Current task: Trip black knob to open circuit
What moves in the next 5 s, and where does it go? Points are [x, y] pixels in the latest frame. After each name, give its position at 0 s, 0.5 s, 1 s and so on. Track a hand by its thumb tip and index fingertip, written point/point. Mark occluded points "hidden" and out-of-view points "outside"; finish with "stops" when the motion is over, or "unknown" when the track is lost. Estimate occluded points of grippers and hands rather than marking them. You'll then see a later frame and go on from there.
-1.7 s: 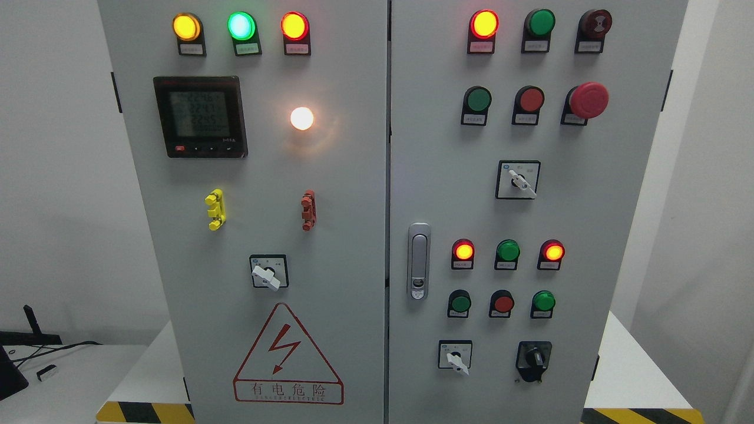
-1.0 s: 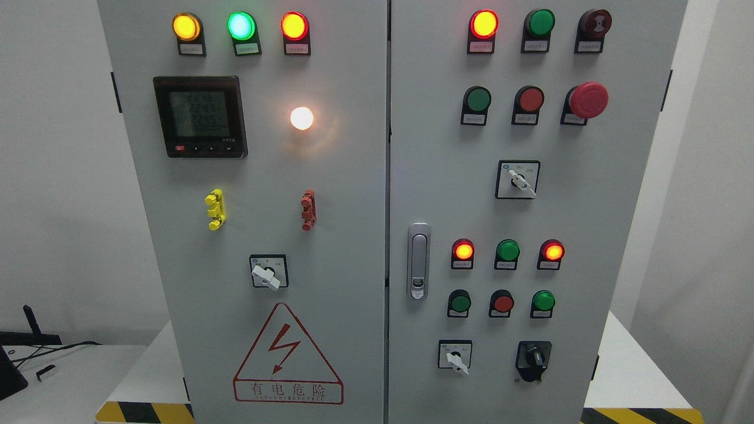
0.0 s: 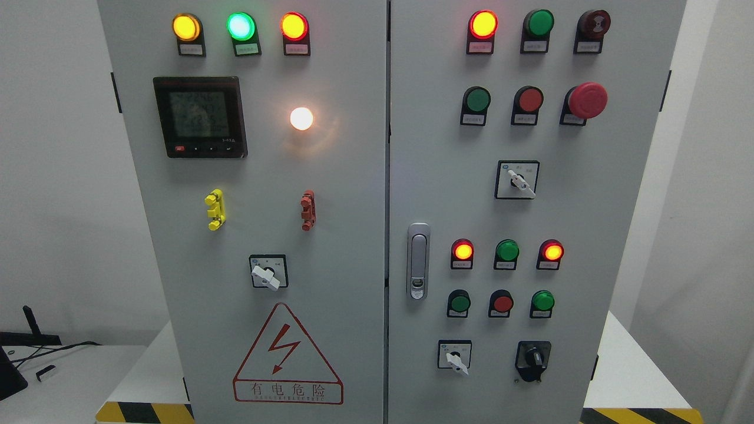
robot's right hand: outside outside outside outside outside outside outside outside outside outside [559, 416]

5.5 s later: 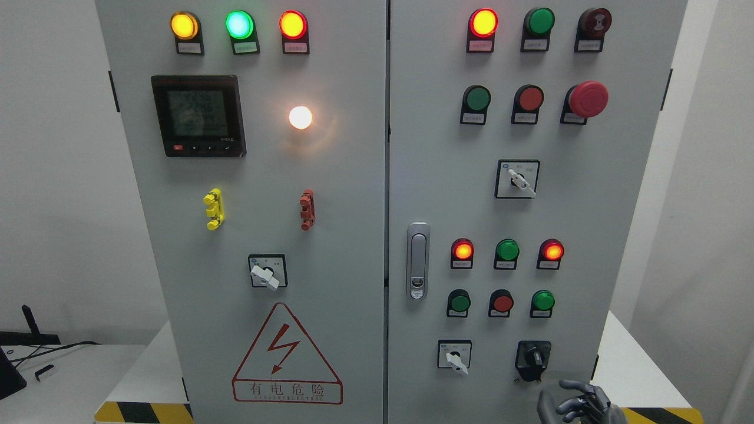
right robot hand: [543, 392]/[560, 383] [538, 387]/[554, 379] [534, 383]/[549, 376] [532, 380]/[546, 373] [529, 377]/[544, 371] [528, 375]/[542, 370] [528, 374]/[540, 370] stops

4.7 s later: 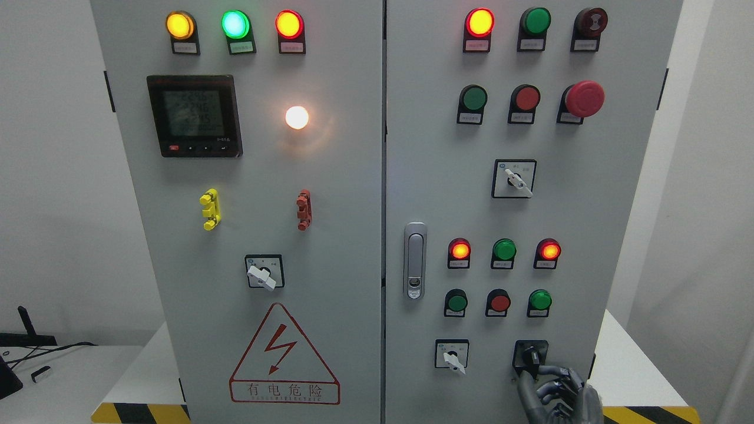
right robot hand: [524, 372]/[537, 369] [523, 371]/[536, 369] [523, 371]/[536, 369] [521, 370]/[533, 368] [520, 370]/[531, 367] [508, 373]/[524, 370] [503, 375]/[523, 370] [506, 370]/[525, 368] [510, 367]/[524, 368] stops

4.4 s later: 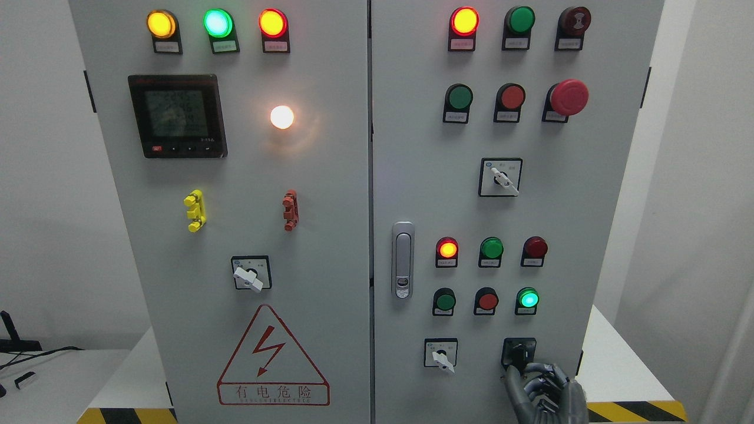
right robot hand: [511, 366]/[524, 366] [513, 367]/[526, 366] [514, 367]/[527, 366] [514, 368]/[528, 367] [512, 372]/[528, 368] [510, 376]/[529, 369] [509, 378]/[531, 367] [509, 378]/[533, 366] [516, 382]/[536, 367] [527, 389]/[550, 369] [540, 406]/[565, 387]

